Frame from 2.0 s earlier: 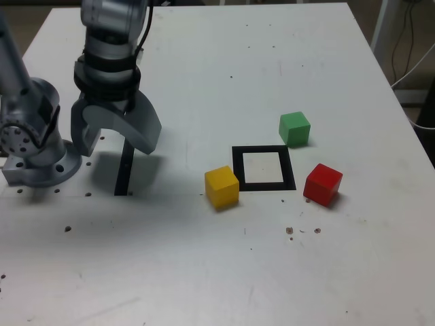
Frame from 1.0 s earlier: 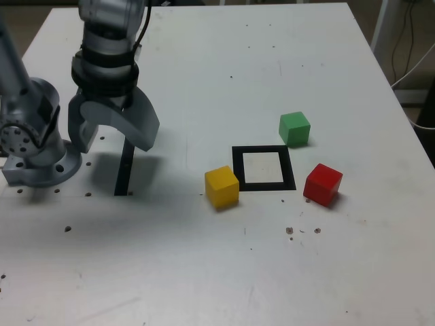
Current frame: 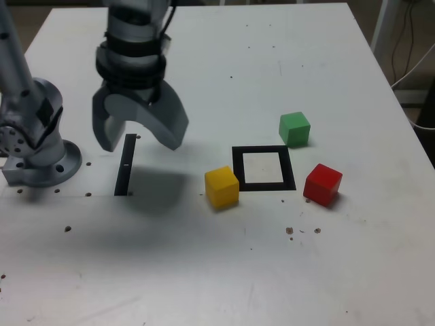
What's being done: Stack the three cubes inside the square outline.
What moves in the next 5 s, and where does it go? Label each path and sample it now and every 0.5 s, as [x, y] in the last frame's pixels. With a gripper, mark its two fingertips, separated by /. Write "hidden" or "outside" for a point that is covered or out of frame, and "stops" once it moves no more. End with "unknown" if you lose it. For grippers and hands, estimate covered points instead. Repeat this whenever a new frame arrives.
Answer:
gripper: [176, 160]/[116, 142] [215, 162]/[153, 141] [263, 165]/[199, 144] [309, 174]/[243, 152] [348, 188]/[282, 162] [360, 190]/[296, 164] [361, 199]/[301, 166] [356, 206]/[302, 168] [356, 218]/[306, 182] [327, 203]/[305, 188] [325, 201]/[307, 188]

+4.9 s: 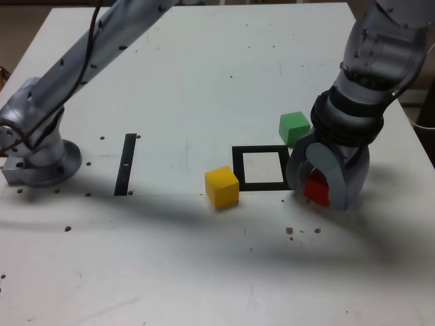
red cube: [323, 185] [318, 184] [295, 148] [270, 125] [268, 143] [266, 157] [264, 163] stops
gripper: [325, 201]/[307, 189] [325, 200]/[307, 188] [307, 166]/[287, 156] [280, 137]/[259, 130] [277, 156]/[257, 151] [276, 171]/[256, 167] [290, 181]/[253, 173] [303, 183]/[245, 171] [296, 157]/[236, 147] [269, 151]/[208, 139] [254, 181]/[192, 164]

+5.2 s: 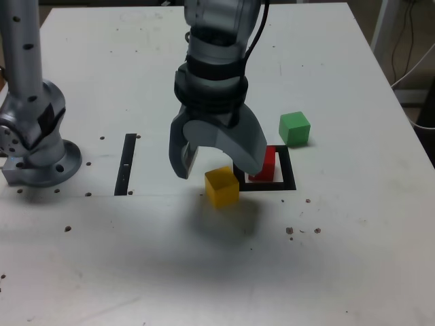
yellow cube: [222, 187] [222, 187] [222, 187] [222, 187] [222, 187] [222, 187] [222, 187] hidden hidden [212, 173] [216, 148]
gripper: [254, 185]/[191, 168] [261, 190]/[204, 162] [254, 197]/[207, 160] [243, 187]/[201, 144] [249, 197]/[208, 153] [245, 209]/[206, 166] [236, 212]/[204, 179] [222, 196]/[206, 180] [221, 194]/[205, 178] [218, 192]/[202, 176] [220, 169]/[202, 153]

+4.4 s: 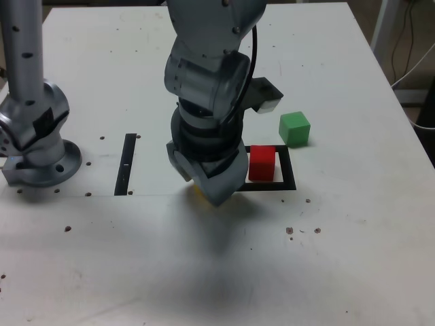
yellow cube: [211, 179] [215, 155] [219, 130] [237, 132] [259, 141] [264, 144] [265, 147] stops
gripper: [220, 194]/[205, 178] [217, 176]/[200, 160] [226, 137]/[205, 125] [249, 141]/[225, 134] [270, 151]/[246, 146] [274, 150]/[251, 145] [303, 163]/[248, 152] [300, 162]/[241, 150] [303, 136]/[244, 121] [315, 109]/[257, 96] [324, 112]/[267, 100]

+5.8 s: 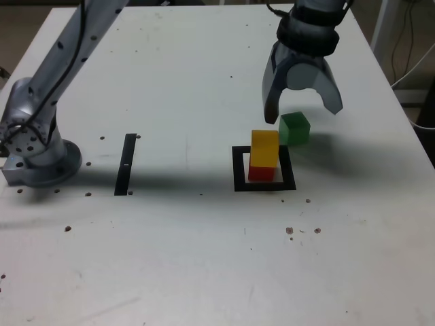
green cube: [294, 129] [294, 129] [294, 129] [293, 127] [291, 124] [289, 121] [282, 99] [269, 87] [265, 100] [263, 111] [260, 122]
gripper: [327, 128]/[273, 117] [321, 136]/[270, 123] [313, 144]/[269, 133] [291, 140]/[271, 134] [288, 138]/[271, 133] [290, 135]/[273, 131] [293, 109]/[275, 105] [277, 97]/[257, 93] [273, 110]/[252, 106] [269, 129]/[247, 123] [267, 135]/[246, 129]

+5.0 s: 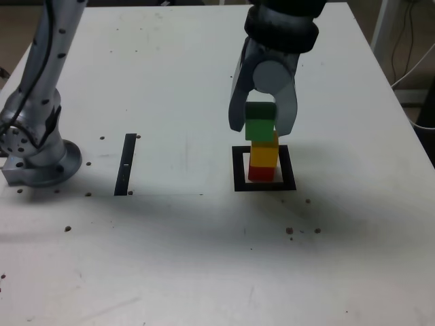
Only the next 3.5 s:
green cube: [260, 122] [263, 126] [265, 129] stops
gripper: [267, 134]/[246, 128] [298, 143]/[246, 129] [299, 146]/[242, 129] [307, 117]/[241, 103] [286, 112]/[220, 98] [210, 105]/[146, 89] [164, 130]/[103, 115] [156, 158]/[97, 146]

